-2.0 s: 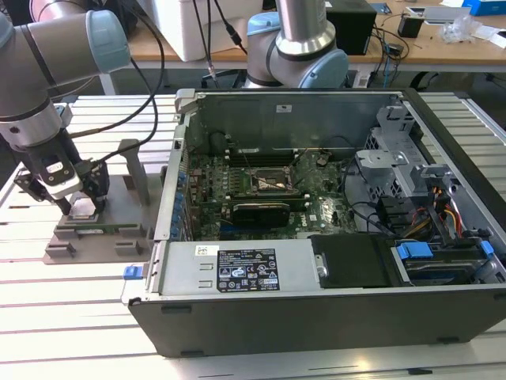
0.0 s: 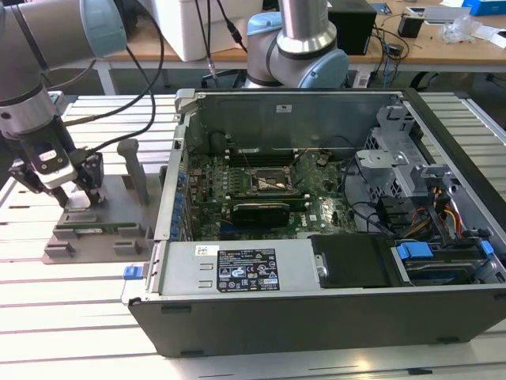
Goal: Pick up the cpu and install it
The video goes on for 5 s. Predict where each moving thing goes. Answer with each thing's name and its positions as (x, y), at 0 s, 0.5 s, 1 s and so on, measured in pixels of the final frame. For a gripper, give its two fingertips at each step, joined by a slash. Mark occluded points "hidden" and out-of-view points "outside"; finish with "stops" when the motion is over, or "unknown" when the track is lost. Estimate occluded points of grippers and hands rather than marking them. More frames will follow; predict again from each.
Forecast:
silver square CPU: (78, 199) (78, 198) (77, 197) (76, 195) (75, 193) (73, 191) (72, 189) (70, 186) (66, 181) (64, 177) (61, 173)
black two-finger gripper: (63, 204)/(95, 202) (63, 203)/(94, 201) (62, 201)/(93, 199) (60, 200)/(92, 197) (59, 198)/(91, 194) (58, 195)/(90, 192) (56, 193)/(89, 191) (55, 191)/(87, 188) (51, 186)/(85, 183) (49, 182)/(82, 178) (46, 177)/(80, 174)

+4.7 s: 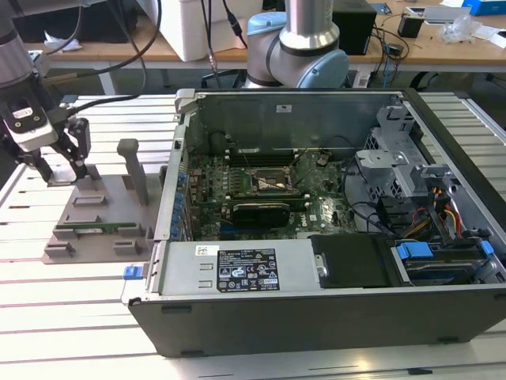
silver square CPU: (63, 176) (60, 172) (58, 169) (57, 167) (55, 163) (52, 158) (49, 153) (46, 147) (43, 141) (40, 135) (37, 129)
black two-finger gripper: (48, 180)/(81, 177) (45, 175)/(79, 172) (43, 172)/(78, 169) (42, 171)/(77, 167) (40, 166)/(75, 163) (37, 161)/(72, 158) (33, 156)/(69, 153) (30, 150)/(66, 148) (26, 144)/(63, 142) (22, 139)/(60, 136) (19, 133)/(57, 131)

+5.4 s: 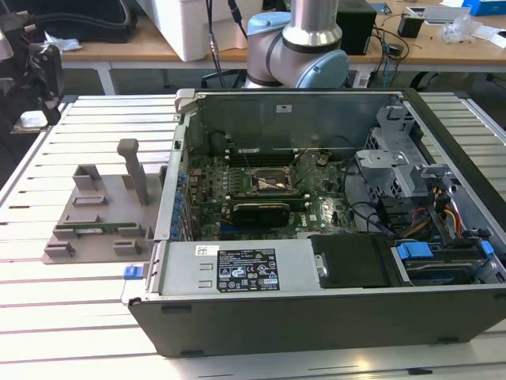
silver square CPU: (32, 121) (31, 119) (34, 118) (39, 118) (49, 118) (59, 117) (68, 117) (82, 117) (95, 116) (102, 116) (112, 116)
black two-finger gripper: (14, 125)/(54, 123) (13, 123)/(53, 120) (16, 122)/(55, 120) (21, 122)/(61, 120) (31, 122)/(70, 119) (41, 121)/(80, 119) (50, 121)/(89, 119) (64, 121)/(102, 119) (77, 121)/(115, 119) (85, 121)/(123, 119) (95, 121)/(133, 119)

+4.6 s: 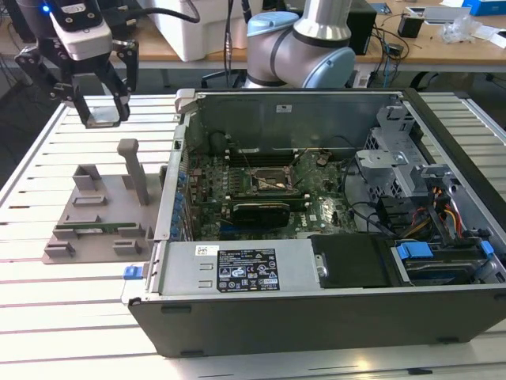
silver square CPU: (104, 116) (115, 116) (126, 116) (137, 116) (148, 116) (162, 115) (176, 115) (189, 115) (200, 116) (211, 116) (221, 118)
black two-finger gripper: (86, 121)/(124, 119) (97, 121)/(135, 119) (108, 121)/(145, 118) (119, 121)/(156, 118) (130, 120)/(167, 118) (144, 120)/(181, 118) (157, 120)/(195, 117) (171, 120)/(208, 117) (182, 120)/(219, 118) (193, 121)/(229, 119) (204, 123)/(240, 120)

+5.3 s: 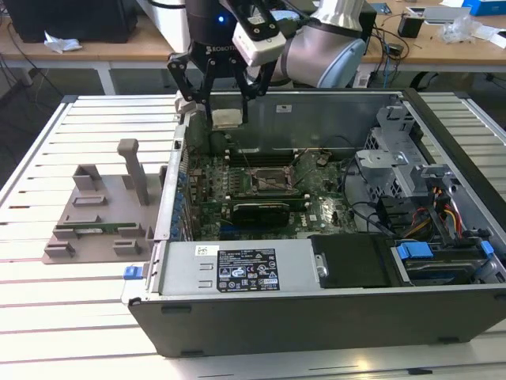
silver square CPU: (227, 119) (232, 122) (237, 126) (241, 129) (245, 132) (249, 133) (253, 133) (256, 134) (260, 134) (263, 136) (264, 138)
black two-finger gripper: (210, 123)/(245, 121) (215, 127)/(250, 125) (220, 130)/(254, 128) (224, 134)/(258, 131) (229, 137)/(262, 135) (233, 137)/(265, 135) (237, 138)/(269, 136) (241, 139)/(273, 136) (245, 139)/(277, 137) (248, 141)/(279, 138) (250, 143)/(280, 141)

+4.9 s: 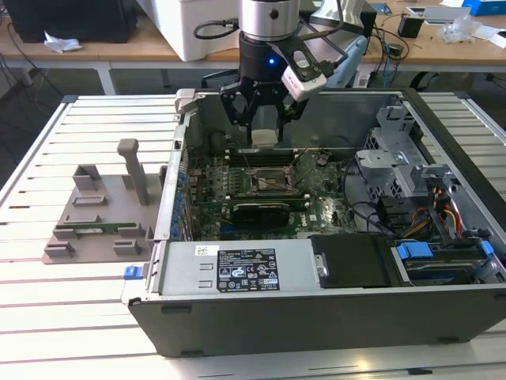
silver square CPU: (264, 138) (266, 141) (268, 143) (271, 145) (272, 146) (272, 147) stops
black two-finger gripper: (249, 142)/(280, 140) (251, 145)/(282, 143) (254, 148)/(284, 145) (257, 150)/(286, 147) (257, 151)/(287, 148) (258, 152)/(287, 150) (258, 152)/(287, 150) (258, 152)/(287, 150) (258, 152)/(287, 152) stops

